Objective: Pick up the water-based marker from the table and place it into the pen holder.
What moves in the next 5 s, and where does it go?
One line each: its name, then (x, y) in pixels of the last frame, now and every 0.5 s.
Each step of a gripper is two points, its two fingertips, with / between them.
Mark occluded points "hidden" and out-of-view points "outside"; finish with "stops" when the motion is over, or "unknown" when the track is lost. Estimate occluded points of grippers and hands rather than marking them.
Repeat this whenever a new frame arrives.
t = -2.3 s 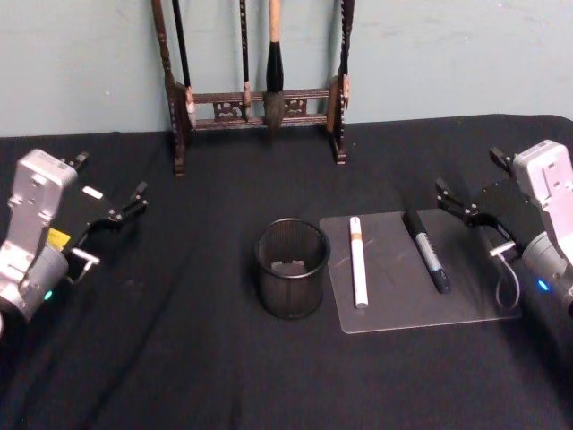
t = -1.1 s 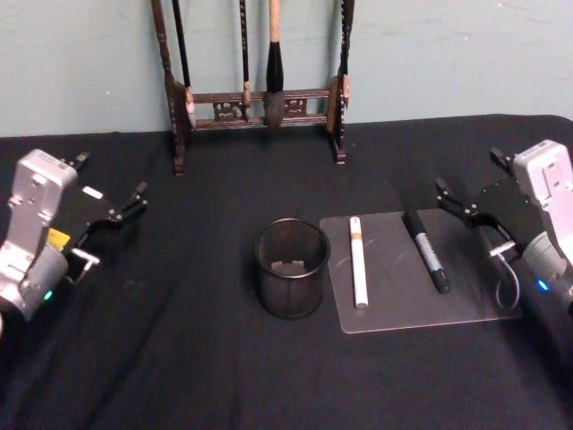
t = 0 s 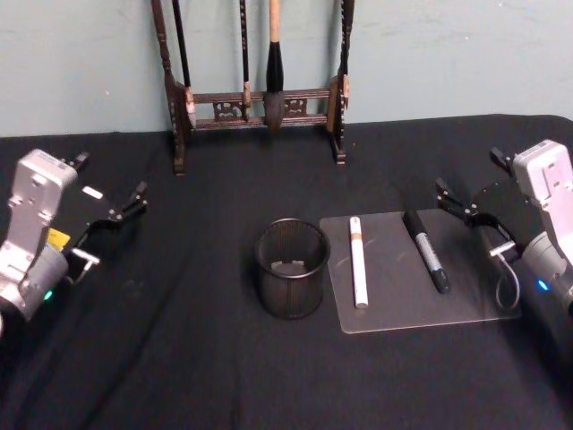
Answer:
robot's right gripper: (443, 187)/(494, 158) (423, 194)/(470, 165) (376, 212)/(420, 181) (350, 232)/(393, 201) (343, 246)/(386, 217) (341, 255)/(384, 227) (341, 258)/(384, 231) (338, 262)/(381, 236) (338, 265)/(381, 239) (339, 264)/(380, 239) (348, 258)/(370, 244)

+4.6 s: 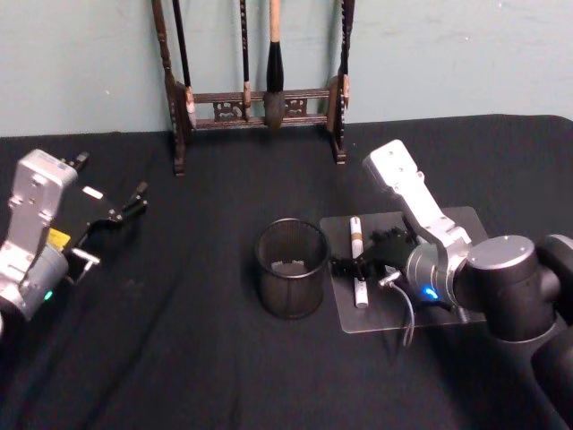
white paint marker: (358, 262) (361, 261) (367, 261) (363, 220) (359, 180) (319, 181) (285, 199) (275, 210) (279, 233) (283, 245) (284, 245)
robot's right gripper: (340, 263)/(378, 240) (350, 257)/(369, 245) (356, 254)/(364, 249) (352, 228)/(360, 223) (350, 169)/(359, 164) (307, 173)/(315, 167) (277, 191)/(284, 185) (264, 198)/(272, 192) (264, 200)/(272, 193) (253, 205)/(278, 186) (251, 189)/(293, 157)

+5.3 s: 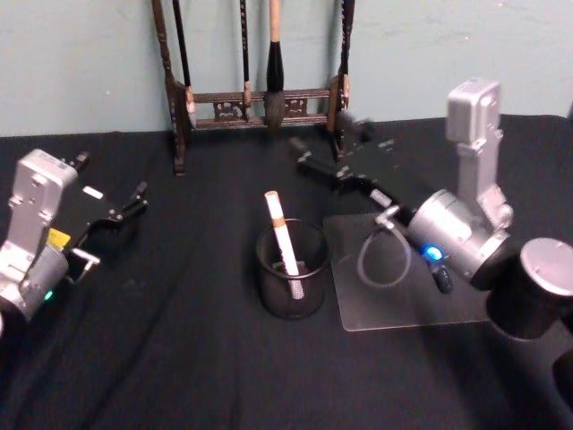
black marker with grey label: (429, 251) (429, 251) (429, 251) (429, 251) (429, 251) (429, 251) (429, 251) (429, 251) (428, 248) (425, 241) (410, 216)
robot's right gripper: (296, 149)/(343, 122) (387, 155)/(438, 136) (391, 205)/(439, 186) (396, 225)/(443, 206) (399, 235)/(445, 218) (397, 237)/(444, 221) (397, 238)/(444, 221) (399, 237)/(441, 221) (409, 233)/(431, 225) (415, 231)/(426, 227) (403, 192)/(414, 188)

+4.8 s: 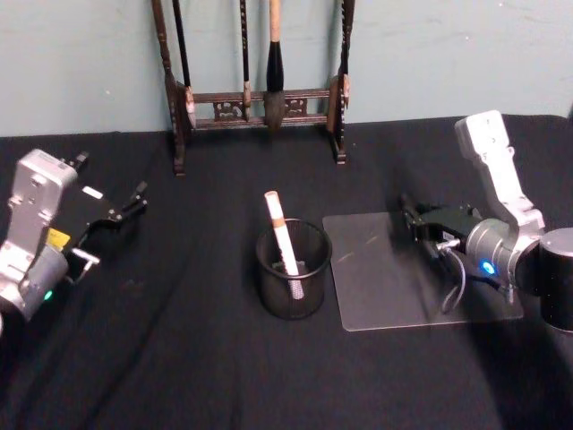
black marker with grey label: (424, 237) (390, 183) (346, 165) (314, 179) (295, 199) (288, 210) (284, 234) (281, 251) stops
robot's right gripper: (410, 215)/(421, 212) (381, 154)/(392, 149) (331, 132)/(342, 126) (292, 159)/(303, 153) (280, 175)/(290, 168) (274, 185)/(284, 179) (274, 186)/(285, 178) (262, 191)/(293, 171) (291, 137)/(338, 115) (391, 121)/(443, 107) (399, 175)/(449, 155)

